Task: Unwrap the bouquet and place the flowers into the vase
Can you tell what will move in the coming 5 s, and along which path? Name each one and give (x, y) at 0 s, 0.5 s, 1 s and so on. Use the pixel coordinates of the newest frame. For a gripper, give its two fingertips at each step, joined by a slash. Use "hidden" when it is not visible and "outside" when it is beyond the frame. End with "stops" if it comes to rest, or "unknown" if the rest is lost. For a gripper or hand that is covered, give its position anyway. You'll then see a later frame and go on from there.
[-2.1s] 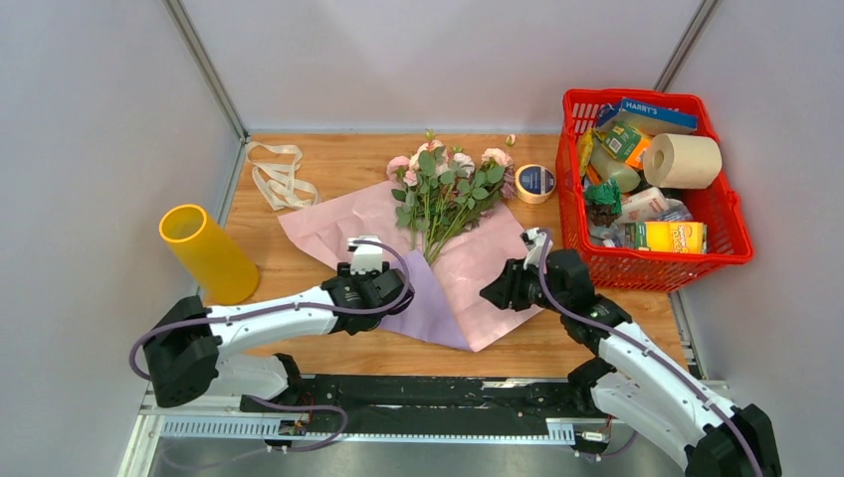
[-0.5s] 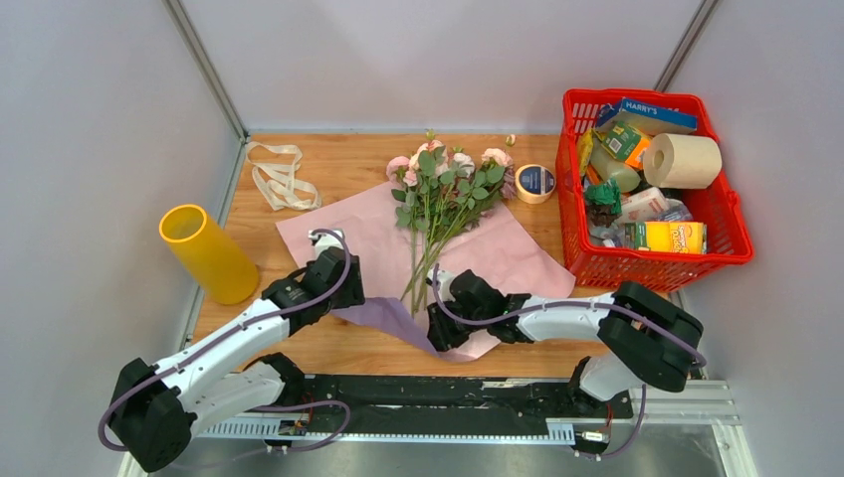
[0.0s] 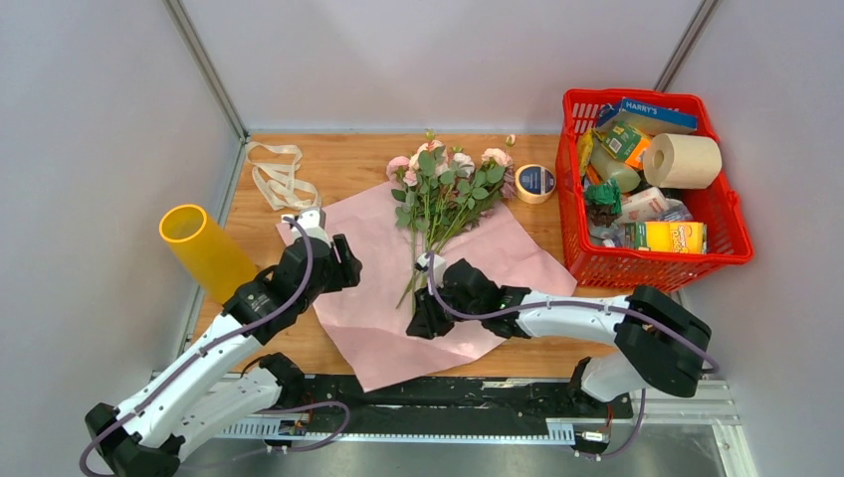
peach rose stem: (427, 200) (427, 200) (427, 200) (427, 200) (427, 200) (427, 200) (432, 201) (431, 181) (387, 133) (269, 90) (180, 90)
robot's left gripper: (336, 267)/(359, 263) (342, 287)/(364, 284) (374, 268)/(394, 270) (406, 229)/(421, 231) (425, 221)/(435, 223) (423, 223)/(433, 225) (428, 225)/(428, 225) (427, 207)/(427, 207) (388, 177)/(388, 177) (272, 132)/(272, 132) (169, 117)/(169, 117)
robot's right gripper: (407, 332)/(412, 328) (407, 365)/(413, 360) (412, 324)/(433, 310) (448, 298)/(481, 285) (456, 302)/(489, 289) (458, 302)/(491, 289) (458, 303)/(491, 290) (457, 303)/(491, 291) (456, 305)/(490, 292) (453, 309)/(486, 295) (452, 311)/(485, 296)

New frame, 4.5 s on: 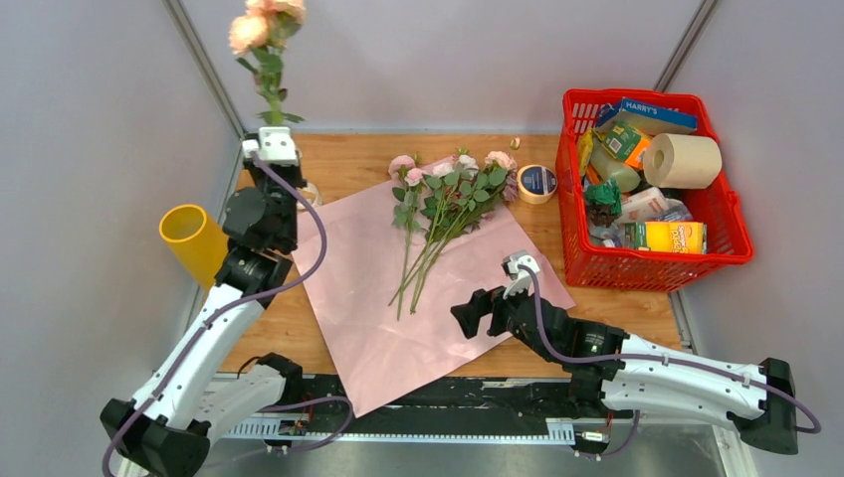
peach rose stem: (273, 90) (184, 90) (94, 90) (104, 124) (159, 192) stops
pink rose stem: (407, 216) (407, 216) (407, 216) (407, 216) (407, 216) (407, 216) (407, 216) (407, 216) (407, 216) (406, 206) (403, 191)
robot's left gripper: (280, 134)/(280, 134) (173, 117)/(173, 117) (125, 128)/(125, 128) (140, 173)/(140, 173) (151, 191)/(171, 177) (212, 185)/(233, 176) (294, 224)/(309, 221) (345, 236)/(359, 234) (381, 226)/(395, 226) (409, 234)/(419, 235) (412, 237)/(412, 237)
robot's right gripper: (453, 309)/(487, 295) (452, 311)/(485, 296) (453, 310)/(486, 295) (447, 309)/(481, 293) (437, 311)/(471, 295) (424, 287)/(461, 282) (412, 271)/(441, 268) (422, 283)/(450, 272) (446, 291)/(473, 276) (451, 296)/(478, 282) (453, 295)/(480, 280)

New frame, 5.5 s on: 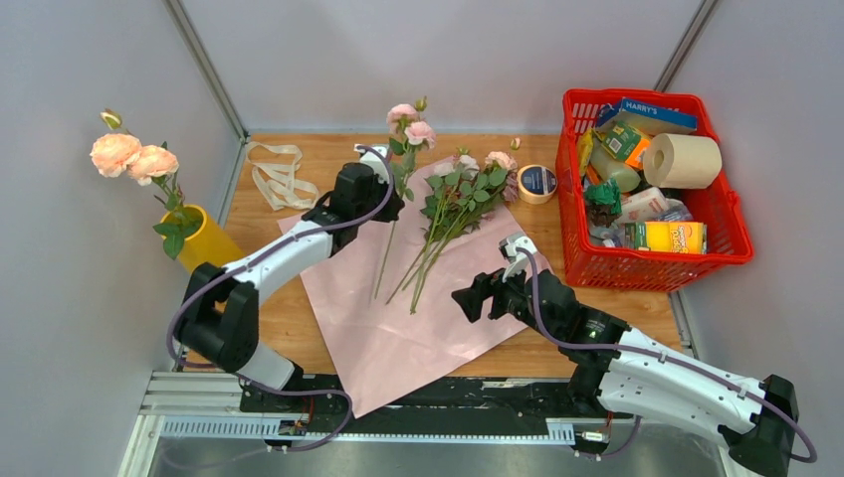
pink rose stem: (401, 178) (298, 137) (195, 96) (145, 92) (133, 114) (120, 135) (130, 164) (146, 196) (154, 211) stops
robot's left gripper: (403, 203)/(403, 203) (366, 188)/(366, 188) (226, 129)/(226, 129) (147, 118)/(147, 118) (122, 142)/(122, 142) (142, 166)/(142, 166) (149, 193)/(175, 177) (242, 178)/(267, 174) (329, 235)/(347, 238) (330, 251)/(347, 255) (328, 251)/(346, 255)
robot's right gripper: (453, 293)/(481, 279) (452, 295)/(483, 279) (453, 293)/(485, 277) (453, 293)/(485, 277) (452, 294)/(483, 277) (446, 289)/(478, 270) (440, 290)/(472, 272) (426, 282)/(462, 275) (441, 253)/(467, 256) (426, 233)/(443, 235) (439, 232)/(451, 234)

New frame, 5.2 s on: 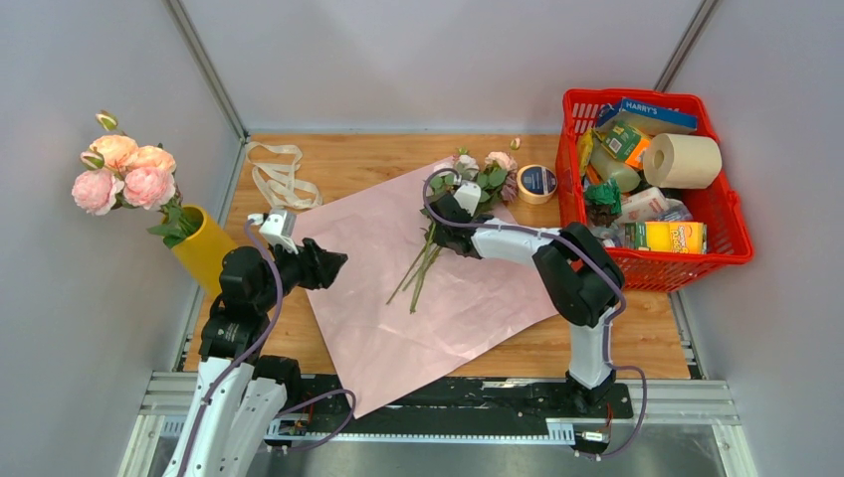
peach rose stem: (470, 208) (458, 199) (463, 182) (450, 170) (412, 171) (381, 172) (354, 175) (245, 139) (156, 100) (164, 90) (162, 101)
robot's left gripper: (327, 251)/(345, 255) (326, 252)/(345, 255) (326, 252)/(344, 256) (331, 253)/(350, 256) (343, 224)/(358, 230) (370, 207)/(380, 214) (378, 213)/(378, 213) (305, 173)/(305, 173) (189, 128)/(189, 128) (166, 132)/(166, 132) (176, 155)/(176, 155)
robot's right gripper: (443, 234)/(448, 235) (450, 231)/(451, 231) (452, 218)/(452, 218) (455, 211)/(455, 211) (429, 219)/(430, 219) (397, 254)/(398, 254) (389, 262)/(394, 256) (391, 273)/(415, 252) (406, 276)/(431, 254) stops

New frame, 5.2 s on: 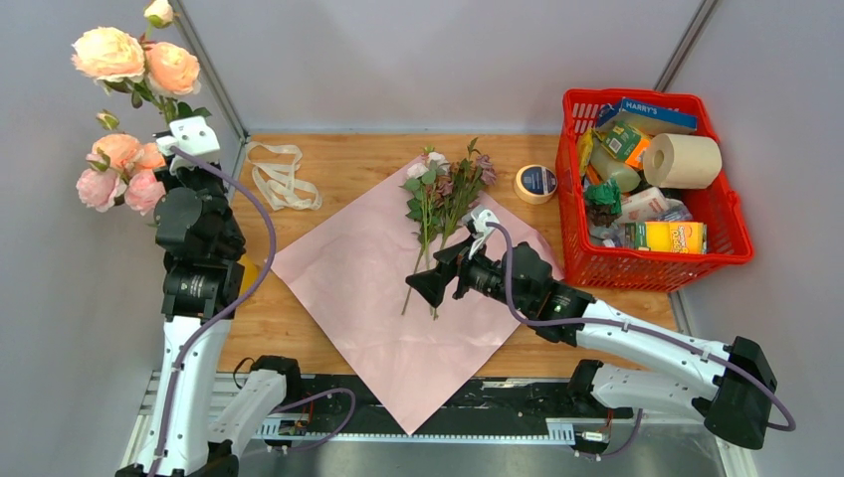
peach rose stem: (161, 104) (176, 137) (191, 157) (212, 138) (231, 126) (236, 134) (245, 140) (243, 128) (247, 142) (253, 145) (227, 138)
robot's left gripper: (173, 151)/(173, 151) (175, 171)/(175, 171) (166, 199)/(192, 188) (160, 180)/(194, 168) (173, 203)/(207, 190) (167, 194)/(202, 183) (204, 167)/(240, 169) (179, 155)/(203, 153) (154, 168)/(178, 162) (194, 164)/(230, 165) (216, 149)/(225, 149)

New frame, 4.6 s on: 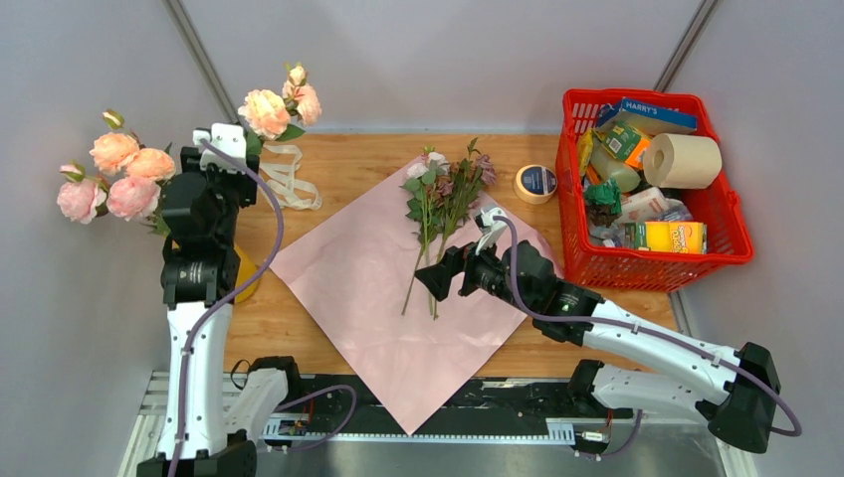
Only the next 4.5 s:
peach rose stem: (255, 145) (216, 135) (177, 126) (178, 150) (184, 175) (193, 184) stops
white rose stem: (425, 215) (425, 215) (425, 215) (425, 215) (425, 215) (425, 215) (425, 215) (422, 209) (418, 200) (407, 202)
robot's left gripper: (209, 160)/(242, 164) (206, 144)/(206, 144) (177, 158)/(177, 158) (180, 192)/(180, 192) (157, 208)/(188, 191) (191, 212)/(226, 200) (295, 218)/(314, 221) (340, 268)/(352, 265) (341, 273)/(353, 269) (341, 257)/(354, 254)
robot's right gripper: (417, 272)/(447, 256) (419, 270)/(449, 253) (420, 269)/(451, 251) (421, 268)/(452, 251) (413, 272)/(445, 255) (411, 267)/(440, 258) (422, 248)/(436, 246) (422, 253)/(431, 251) (426, 246)/(427, 246) (422, 244)/(423, 244)

